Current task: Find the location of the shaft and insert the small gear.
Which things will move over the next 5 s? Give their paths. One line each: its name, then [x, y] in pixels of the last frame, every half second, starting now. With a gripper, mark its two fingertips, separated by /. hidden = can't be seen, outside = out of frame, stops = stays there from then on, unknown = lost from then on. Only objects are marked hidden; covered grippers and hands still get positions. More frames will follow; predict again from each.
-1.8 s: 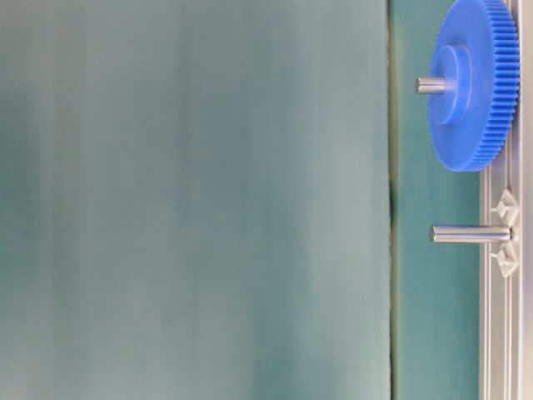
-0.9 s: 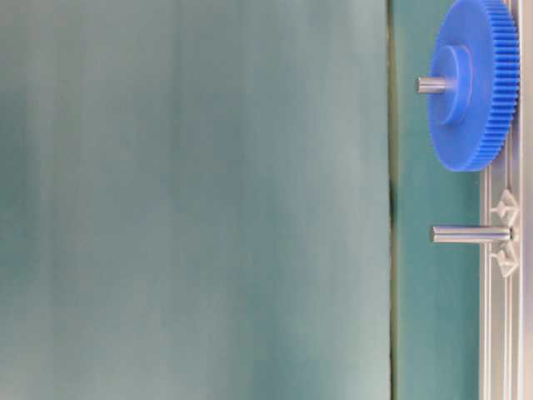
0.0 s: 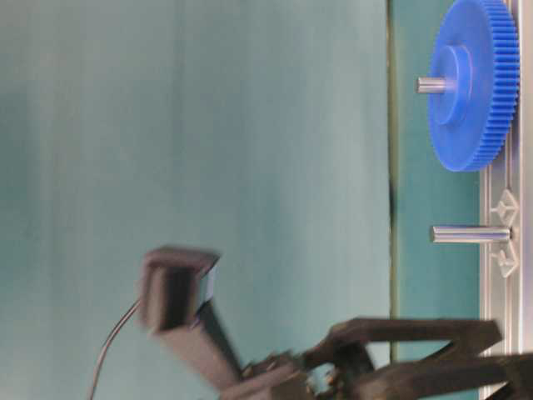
small blue gear: hidden hidden hidden hidden hidden hidden hidden hidden hidden [531, 315] [435, 260]
black robot gripper: [531, 371]/[501, 333] outside outside outside outside outside outside outside outside [531, 333]/[531, 307] [433, 260]/[426, 255]

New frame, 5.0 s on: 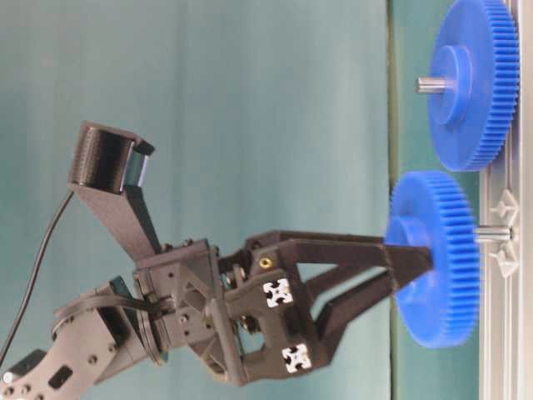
small blue gear: [434, 259] [410, 251] [425, 238] [431, 233] [431, 233] [430, 233] [429, 235] [476, 234] [489, 234] stops
black robot gripper: [431, 259]/[425, 254] [407, 250]/[402, 247] [423, 233]/[416, 233] [430, 227]/[421, 228] [430, 227]/[421, 228] [430, 228]/[421, 229] [429, 236]/[417, 232] [393, 244]/[387, 238] [331, 249]/[326, 244] [288, 264]/[280, 253] [261, 296]/[257, 275]

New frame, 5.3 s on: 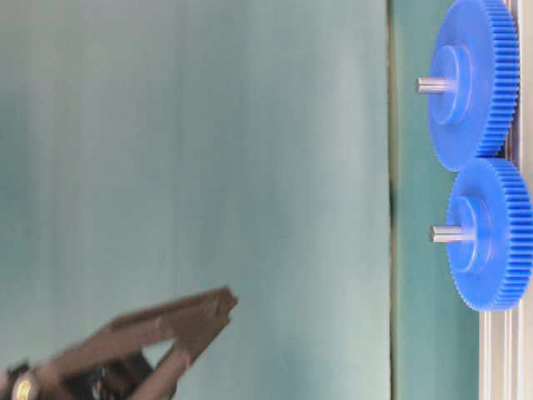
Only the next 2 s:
black robot gripper: [228, 318]/[234, 296] [223, 351]/[231, 323] [232, 355]/[238, 327] [241, 359]/[246, 330] [247, 363]/[251, 333]

